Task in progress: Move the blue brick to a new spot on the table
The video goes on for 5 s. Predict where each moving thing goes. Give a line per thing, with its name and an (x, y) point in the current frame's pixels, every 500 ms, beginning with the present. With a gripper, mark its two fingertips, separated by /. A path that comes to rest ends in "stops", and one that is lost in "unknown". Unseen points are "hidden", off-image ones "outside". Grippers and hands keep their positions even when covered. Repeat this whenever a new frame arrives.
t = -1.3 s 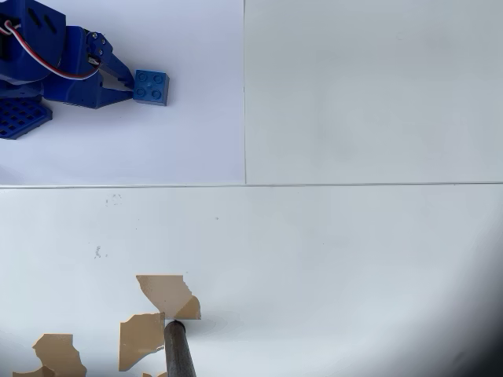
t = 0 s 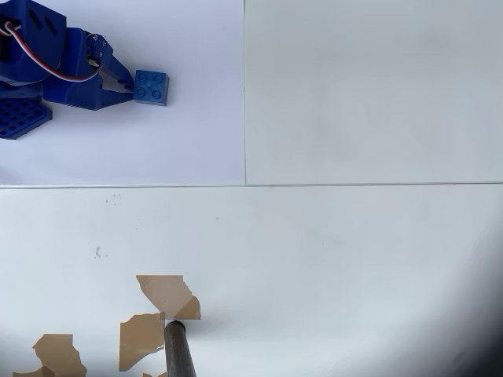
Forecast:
blue brick: (151, 88) (151, 88) (151, 88) (151, 88) (151, 89) (150, 93) (148, 97) (131, 126) (91, 190) (47, 228) (41, 235)
gripper: (135, 95)/(135, 95) (135, 95)/(135, 95) (135, 104)/(135, 104) (123, 96)/(124, 92) (149, 114)/(159, 70) (158, 104)/(168, 59) (158, 112)/(164, 91) (158, 137)/(171, 121) (92, 201)/(112, 195) (43, 235)/(62, 234) (31, 237)/(69, 236)

